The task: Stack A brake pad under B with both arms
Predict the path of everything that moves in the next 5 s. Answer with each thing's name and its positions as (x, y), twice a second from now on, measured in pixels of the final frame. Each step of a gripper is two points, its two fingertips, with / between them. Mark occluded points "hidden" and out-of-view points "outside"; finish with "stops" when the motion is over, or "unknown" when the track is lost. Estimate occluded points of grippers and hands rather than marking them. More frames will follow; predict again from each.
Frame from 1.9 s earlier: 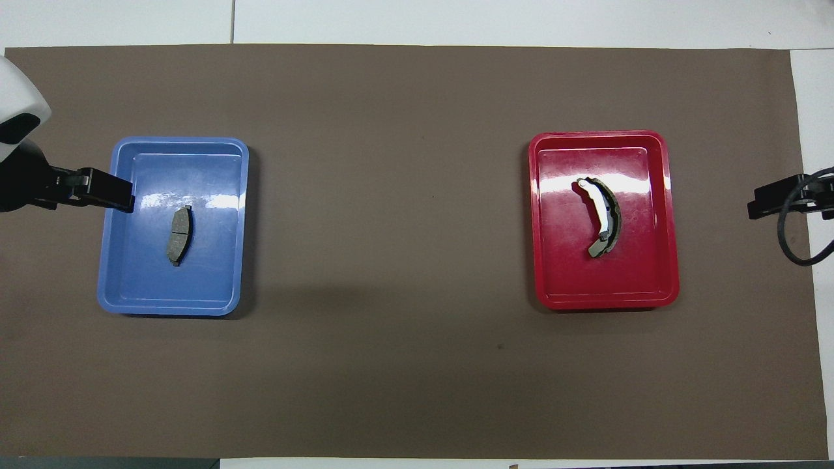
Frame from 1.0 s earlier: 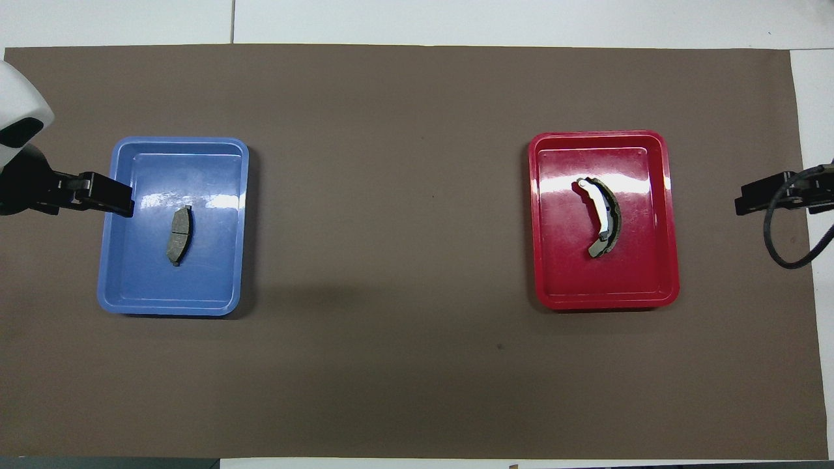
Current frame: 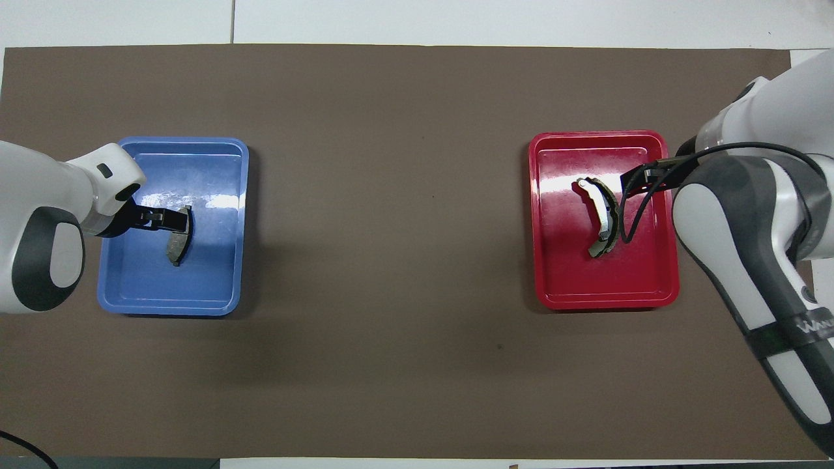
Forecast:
small dark brake pad: (180, 234) (180, 234) (180, 235) (177, 236) (171, 223) (210, 195) hidden hidden hidden hidden hidden
long curved brake shoe: (603, 216) (603, 216) (603, 216) (603, 216) (603, 216) (603, 215) (619, 207) (644, 195) (675, 191) (683, 190) (682, 190)
robot's left gripper: (177, 223)/(126, 220) (197, 229)/(151, 227) (198, 233)/(154, 232) (186, 233)/(166, 232) (179, 225)/(158, 224) (204, 184)/(180, 185) (327, 200)/(303, 204) (403, 220)/(380, 225) (435, 232)/(415, 236) (442, 237)/(423, 241) (442, 227)/(421, 232)
robot's right gripper: (684, 185)/(630, 190) (644, 206)/(600, 208) (627, 210)/(590, 212) (621, 212)/(588, 214) (619, 212)/(590, 214) (614, 213)/(594, 215) (621, 209)/(600, 211) (646, 191)/(623, 195) (692, 185)/(667, 190) stops

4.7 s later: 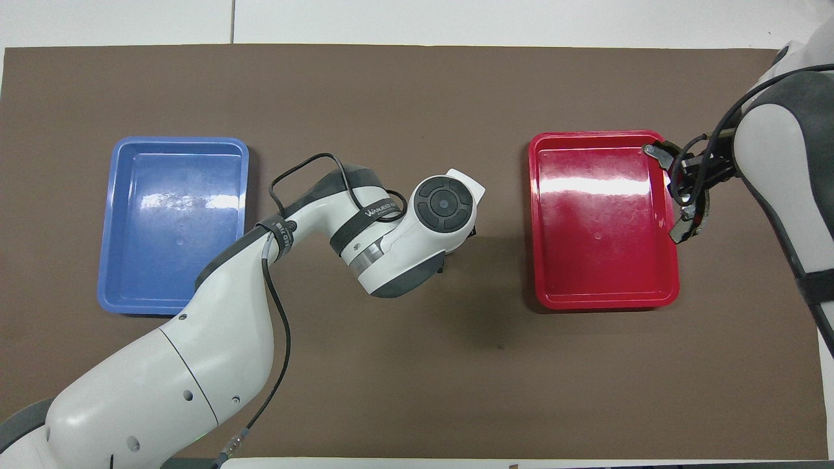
long curved brake shoe: (683, 190) (681, 190) (655, 189) (591, 187) (508, 194) (449, 212) (434, 225) (432, 230) (431, 233) stops
robot's left gripper: (442, 237)/(423, 241) (441, 210)/(412, 218) (430, 193)/(384, 204) (361, 173)/(305, 181) (214, 163)/(143, 167) (113, 190)/(39, 190) (124, 204)/(55, 204) (128, 204)/(59, 205) (131, 202)/(64, 201) (116, 200)/(45, 198) (112, 202)/(39, 202)
robot's right gripper: (698, 186)/(672, 191) (697, 186)/(672, 191) (674, 184)/(649, 190) (608, 182)/(582, 187) (519, 191)/(494, 196) (461, 206)/(439, 210) (455, 218)/(434, 221) (447, 225)/(426, 228) (448, 227)/(428, 230) (450, 229)/(429, 232) (445, 235)/(425, 238)

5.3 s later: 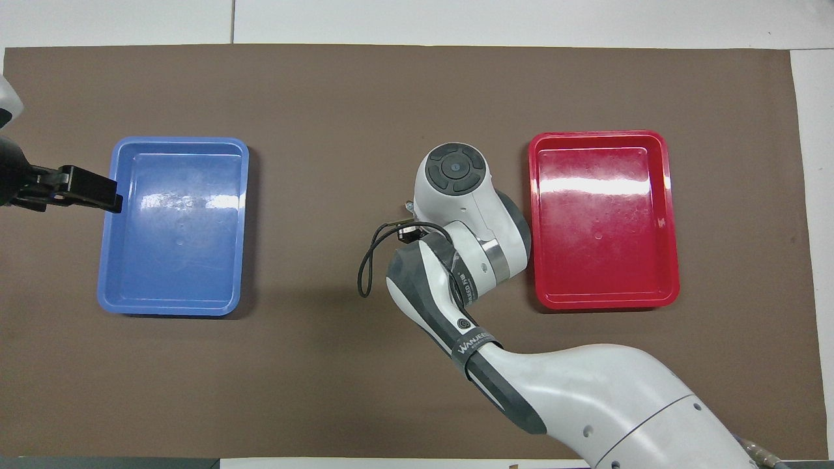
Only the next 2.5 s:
robot's right gripper: (444, 236)/(424, 239) (463, 221)/(416, 227) (555, 191)/(502, 187) (682, 196)/(622, 186) (790, 210)/(720, 203) (801, 217)/(731, 213)

